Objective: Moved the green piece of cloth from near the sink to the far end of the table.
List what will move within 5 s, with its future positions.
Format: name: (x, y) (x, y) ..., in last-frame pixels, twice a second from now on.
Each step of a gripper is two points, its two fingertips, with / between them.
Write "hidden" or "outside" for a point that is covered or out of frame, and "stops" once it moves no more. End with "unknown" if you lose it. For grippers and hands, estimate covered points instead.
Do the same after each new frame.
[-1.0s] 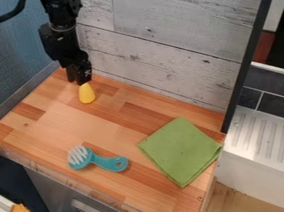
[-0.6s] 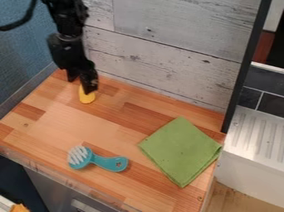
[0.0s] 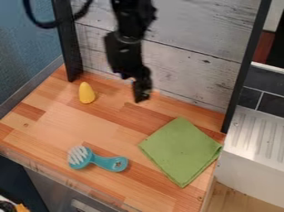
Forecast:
green cloth: (180, 151) (180, 151) (180, 151) (181, 150) (163, 140) (138, 131) (113, 133) (89, 138) (70, 136) (59, 132) (49, 125)
teal scrub brush: (95, 160) (95, 160) (95, 160) (95, 160) (95, 160) (95, 160) (94, 162) (89, 168) stops
black robot gripper: (140, 102)/(130, 87) (173, 128)/(163, 109) (186, 153)/(179, 130) (189, 160)/(181, 135) (172, 151)/(162, 127) (149, 139)/(136, 118) (124, 140)/(109, 121) (100, 144)/(81, 128) (81, 141)/(59, 128) (69, 134)/(46, 124) (57, 124)/(33, 114)

